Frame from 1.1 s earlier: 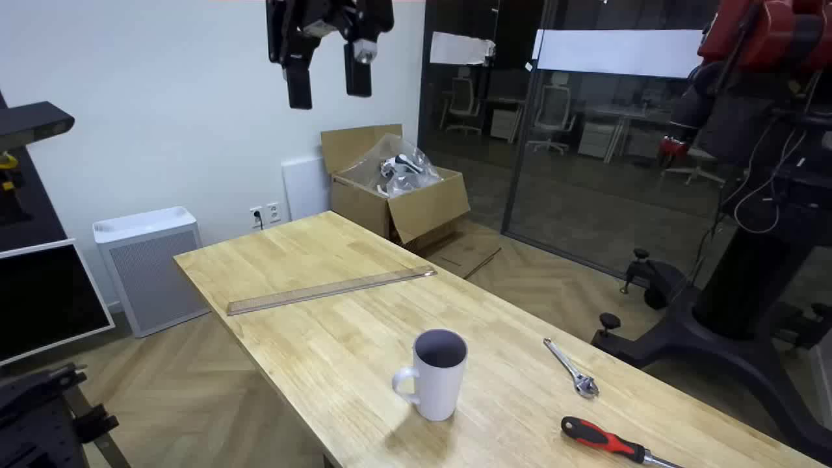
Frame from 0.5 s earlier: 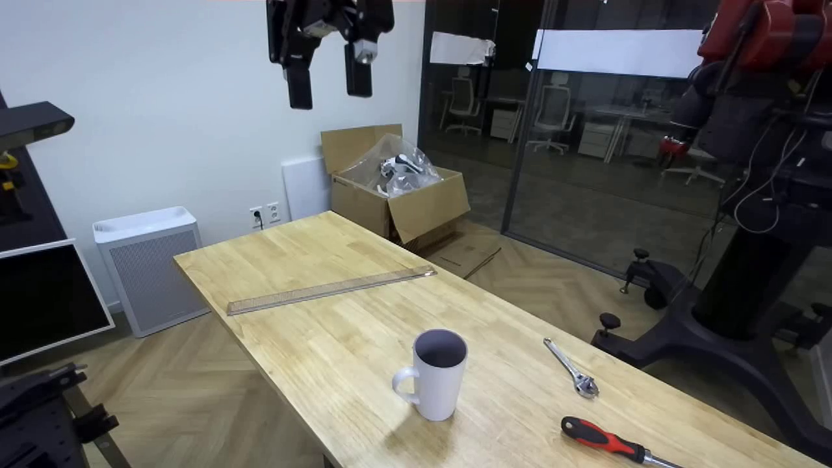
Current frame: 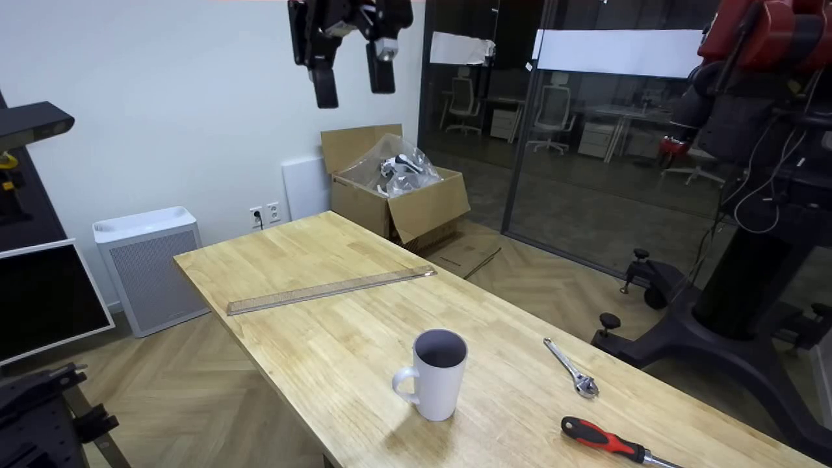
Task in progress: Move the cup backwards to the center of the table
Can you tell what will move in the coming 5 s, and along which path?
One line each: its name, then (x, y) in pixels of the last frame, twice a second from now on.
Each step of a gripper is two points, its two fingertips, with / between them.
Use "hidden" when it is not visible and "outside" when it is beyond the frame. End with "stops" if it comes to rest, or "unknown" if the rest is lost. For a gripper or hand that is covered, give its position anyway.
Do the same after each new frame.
gripper: (386, 93)/(334, 106) (455, 150)/(406, 150) (444, 226)/(405, 202) (441, 233)/(396, 210) (450, 267)/(387, 247) (457, 273)/(394, 254) (450, 304)/(396, 280) (458, 326)/(406, 306) (459, 329)/(408, 310) (445, 322)/(403, 302) (423, 335)/(387, 311)

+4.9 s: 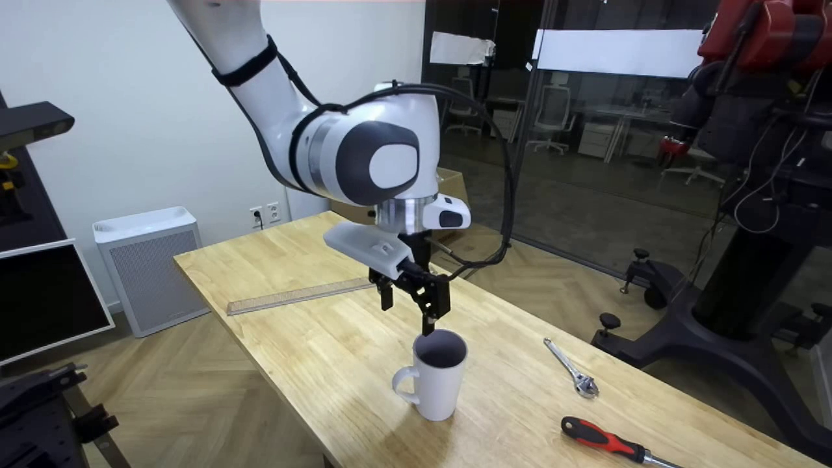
white mug: (435, 374) (435, 374) (435, 374) (435, 374) (435, 381) (437, 376) (439, 363) (442, 350) (457, 340) stops
gripper: (427, 330)/(389, 308) (427, 344)/(391, 318) (432, 349)/(393, 322) (423, 356)/(401, 341) (420, 356)/(415, 353) (408, 348)/(404, 346) (412, 331)/(408, 329) (431, 319)/(427, 317) (445, 310)/(441, 309) (447, 307)/(443, 306) (456, 305)/(441, 301)

